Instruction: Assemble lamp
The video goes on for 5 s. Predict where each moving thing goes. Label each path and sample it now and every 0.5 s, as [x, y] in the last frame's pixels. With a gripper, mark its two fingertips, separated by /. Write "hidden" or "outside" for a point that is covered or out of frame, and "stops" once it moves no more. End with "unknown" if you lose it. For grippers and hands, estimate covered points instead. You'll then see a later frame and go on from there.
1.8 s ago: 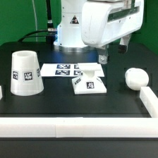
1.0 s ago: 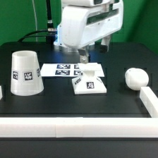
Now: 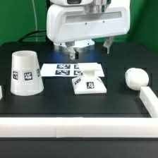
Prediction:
white square lamp base: [89, 79] [89, 79] [89, 79] [89, 79] [89, 80] [91, 80] [100, 87] [111, 98] [122, 104] [130, 108] [132, 108]
gripper: [77, 59]/[102, 55] [78, 59]/[106, 57] [77, 64]/[104, 62] [76, 70]/[102, 68] [78, 71]/[98, 69] [78, 71]/[98, 69] [85, 74]/[105, 72] [100, 87]/[122, 83] [112, 98]/[136, 94] [118, 99]/[144, 95] [121, 98]/[147, 95]

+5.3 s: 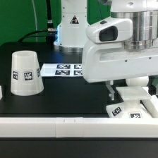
white lamp bulb: [137, 79] [137, 79] [137, 79] [137, 79] [137, 79] [137, 79] [137, 79] [137, 79] [137, 79] [136, 78] [136, 67]
gripper: [119, 99]/[148, 95] [111, 87]/[142, 83] [117, 68]/[146, 65] [124, 68]/[153, 65] [125, 70]/[153, 68] [123, 70]/[150, 69] [124, 74]/[150, 73] [123, 78]/[149, 76] [123, 83]/[148, 82] [125, 85]/[146, 84] [125, 79]/[147, 77]

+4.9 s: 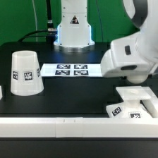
white lamp bulb: [137, 73] [134, 47] [136, 48] [136, 45] [136, 41] [135, 37] [135, 39] [136, 42] [136, 49] [138, 57] [137, 59]
gripper: [126, 81]/[147, 79] [122, 55]/[145, 51] [124, 55]/[147, 51] [125, 47]/[151, 42] [124, 43]/[151, 39] [121, 35]/[150, 33] [124, 32]/[153, 32] [123, 38]/[150, 38] [125, 41]/[152, 41] [128, 51]/[154, 51] [127, 54]/[152, 53]

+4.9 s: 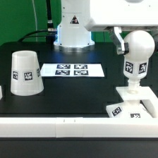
white lamp bulb: [137, 58] [137, 59] [137, 61] [137, 63] [137, 64] [137, 68] [136, 70] [135, 69] [135, 69] [135, 69] [137, 68]
gripper: [127, 53]/[153, 52] [126, 55]/[152, 54] [127, 56]/[153, 55] [127, 56]/[153, 55] [127, 57]/[153, 56] [128, 62]/[153, 61] [127, 64]/[152, 63] [124, 64]/[154, 63] [125, 48]/[156, 48] [126, 46]/[157, 46] [129, 54]/outside

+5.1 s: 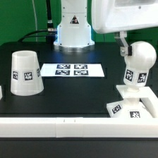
white square lamp base: [132, 106] [133, 106] [133, 105] [133, 105] [133, 105] [134, 104] [135, 104] [133, 106] stops
white lamp bulb: [138, 68] [138, 68] [138, 67] [138, 68] [138, 67] [140, 66] [142, 66] [137, 69] [136, 71] stops
gripper: [130, 55]/outside [130, 59]/outside [127, 63]/[155, 56] [129, 63]/[153, 58] [130, 61]/[157, 57] [128, 59]/outside [132, 58]/[157, 62] [131, 59]/outside [126, 60]/outside [118, 61]/[153, 58] [124, 62]/[151, 56]

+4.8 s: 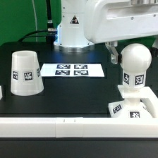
gripper: [120, 62]/[151, 57] [130, 64]/[151, 56] [135, 67]/[145, 56] [138, 68]/[138, 57] [138, 68]/[137, 58] [134, 67]/[143, 59] [126, 66]/[149, 61] [123, 64]/[151, 62] [120, 63]/[151, 64] [122, 62]/[150, 67] [124, 61]/[152, 68]

